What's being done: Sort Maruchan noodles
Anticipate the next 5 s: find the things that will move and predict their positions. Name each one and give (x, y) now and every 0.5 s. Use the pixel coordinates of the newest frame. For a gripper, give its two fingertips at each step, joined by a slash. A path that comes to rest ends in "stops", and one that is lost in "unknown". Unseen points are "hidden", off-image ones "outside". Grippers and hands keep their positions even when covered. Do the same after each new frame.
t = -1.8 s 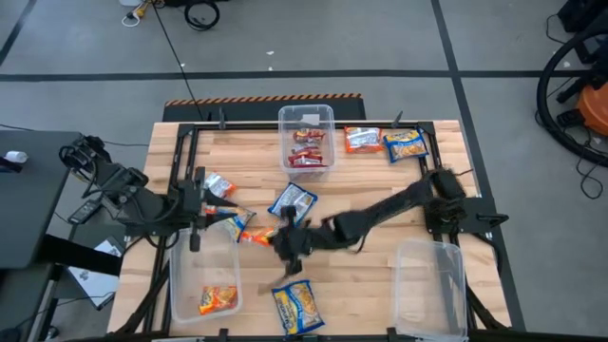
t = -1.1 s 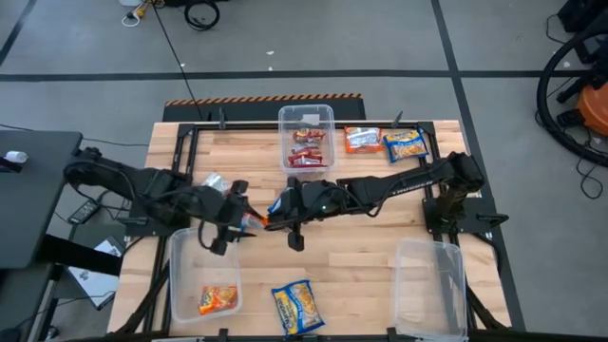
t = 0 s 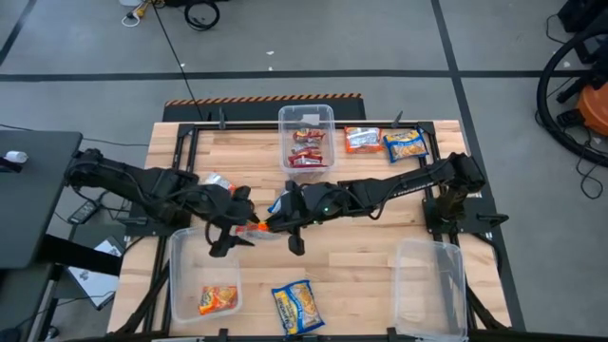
orange noodle packet: (258, 232) (262, 231) (222, 226) (215, 258) (213, 269) (212, 280) (211, 289) stops
robot's left gripper: (261, 224)/(254, 244) (260, 226)/(258, 235) (214, 223)/(212, 233) (210, 258)/(210, 268) (215, 275)/(214, 285) (214, 274)/(213, 291) (208, 284)/(205, 301) (227, 192)/(236, 203) (232, 168)/(239, 179) (229, 177)/(237, 188) (224, 181)/(232, 191)
robot's right gripper: (263, 225)/(263, 224) (262, 223)/(262, 221) (278, 193)/(282, 177) (284, 198)/(288, 182) (287, 205)/(290, 189) (289, 205)/(292, 189) (289, 209)/(292, 193) (294, 228)/(296, 211) (300, 241)/(302, 224) (300, 237)/(302, 221) (300, 235)/(303, 219)

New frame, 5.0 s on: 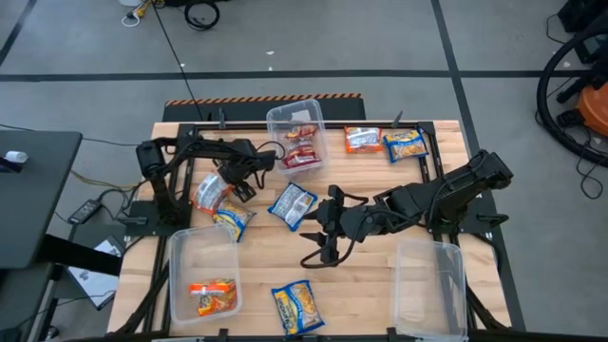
orange noodle packet: (212, 193) (213, 193) (221, 192) (213, 225) (215, 252) (212, 260) (210, 266) stops
robot's left gripper: (224, 181)/(232, 191) (228, 182)/(229, 182) (226, 180)/(226, 181) (204, 220)/(204, 220) (207, 252)/(207, 252) (209, 263)/(209, 263) (202, 272)/(201, 273) (200, 274)/(194, 286) (220, 262)/(215, 275) (247, 232)/(246, 245) (254, 204)/(256, 215)
robot's right gripper: (300, 235)/(303, 219) (302, 237)/(304, 221) (306, 235)/(309, 219) (301, 216)/(306, 202) (298, 210)/(307, 201) (297, 215)/(306, 206) (297, 216)/(305, 206) (304, 217)/(312, 205) (342, 170)/(356, 163) (363, 144)/(380, 143) (372, 149)/(378, 161)

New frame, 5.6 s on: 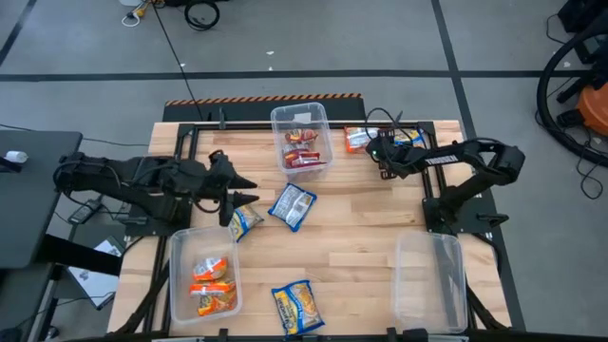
orange noodle packet: (363, 140) (369, 138) (374, 136) (370, 136) (328, 146) (265, 174) (224, 198) (206, 212) (196, 219) (198, 215) (188, 219)
robot's left gripper: (257, 187)/(259, 198) (257, 184)/(258, 195) (255, 190)/(255, 201) (237, 187)/(235, 197) (231, 186)/(228, 197) (188, 157)/(180, 170) (178, 152)/(170, 166) (185, 183)/(180, 195) (197, 200)/(191, 217) (204, 208)/(199, 221) (190, 218)/(189, 219)
robot's right gripper: (381, 142)/(382, 154) (377, 143)/(377, 151) (381, 141)/(381, 141) (381, 123)/(382, 123) (358, 128)/(358, 127) (276, 170)/(276, 169) (211, 200)/(211, 199) (201, 222)/(201, 222) (202, 212)/(202, 212) (203, 206)/(203, 206) (200, 212)/(205, 202)

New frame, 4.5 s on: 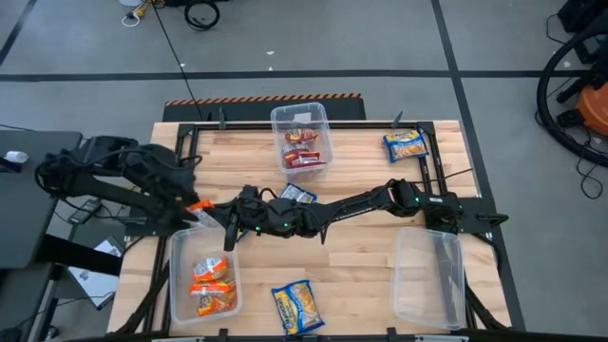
orange noodle packet: (198, 215) (188, 219) (199, 242) (205, 248) (207, 252) stops
blue and yellow noodle packet: (297, 308) (297, 308) (297, 308) (297, 308) (297, 308) (297, 308) (297, 308) (297, 305) (296, 301) (331, 278) (399, 275)
robot's left gripper: (204, 208)/(199, 221) (190, 218)/(189, 219) (187, 239)/(187, 240) (204, 246)/(204, 247) (202, 251)/(202, 259) (219, 256)/(218, 267) (220, 289)/(215, 300) (218, 290)/(213, 302) (221, 285)/(216, 296) (240, 265)/(237, 276) (271, 210)/(272, 220)
robot's right gripper: (203, 206)/(203, 206) (200, 212)/(205, 202) (232, 212)/(241, 188) (277, 234)/(284, 210) (281, 276)/(283, 255) (301, 319)/(299, 300) (303, 292)/(307, 277) (304, 295)/(308, 286) (304, 292)/(304, 291) (334, 273)/(334, 273) (411, 271)/(411, 271)

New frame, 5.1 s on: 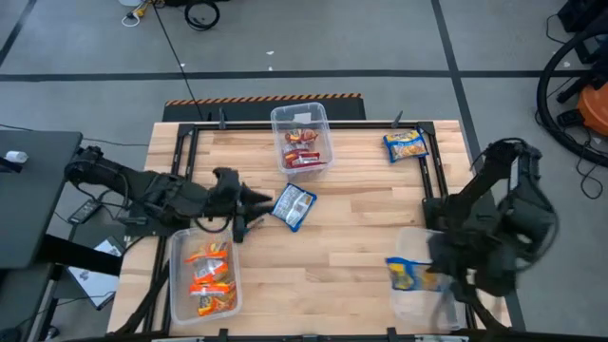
blue and yellow noodle packet: (413, 276) (421, 299) (414, 301) (423, 320) (421, 315) (421, 317) (421, 318) stops
clear plastic bin: (428, 278) (428, 278) (422, 278) (429, 289) stops
robot's left gripper: (273, 200)/(274, 209) (275, 180)/(278, 187) (275, 179)/(278, 186) (275, 180)/(278, 187) (275, 183)/(278, 190) (275, 183)/(278, 191) (275, 183)/(278, 190) (275, 183)/(278, 190) (275, 183)/(278, 190) (276, 181)/(278, 188) (279, 175)/(280, 183)
robot's right gripper: (425, 271)/(425, 271) (436, 295)/(436, 295) (427, 304)/(427, 304) (435, 329)/(433, 324) (436, 325)/(433, 315) (435, 321)/(435, 320) (432, 309)/(432, 309) (439, 340)/(438, 337) (448, 336)/(445, 327) (401, 263)/(401, 256) (377, 172)/(385, 172)

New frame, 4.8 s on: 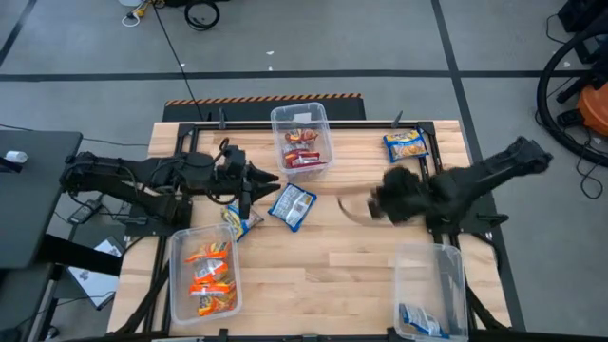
blue and yellow noodle packet: (424, 321) (424, 321) (424, 321) (419, 314) (414, 307) stops
blue and yellow noodle packet: (405, 145) (405, 145) (405, 145) (404, 145) (394, 146) (374, 152) (372, 150) (370, 155) (369, 160) (367, 165) (388, 198)
clear plastic bin: (430, 293) (430, 293) (430, 293) (427, 285) (423, 279) stops
robot's left gripper: (279, 179)/(281, 187) (275, 173)/(276, 182) (275, 166)/(277, 175) (274, 146)/(277, 155) (275, 151)/(278, 159) (275, 151)/(278, 159) (275, 151)/(278, 159) (275, 151)/(278, 159) (278, 165)/(279, 174) (304, 177)/(303, 187) (344, 181)/(346, 194)
robot's right gripper: (371, 197)/(377, 194) (396, 162)/(403, 170) (414, 150)/(418, 161) (412, 139)/(417, 149) (392, 147)/(397, 156) (395, 154)/(401, 163) (389, 144)/(393, 152) (383, 140)/(386, 144) (371, 129)/(372, 129) (369, 152)/(369, 152) (389, 183)/(389, 183)

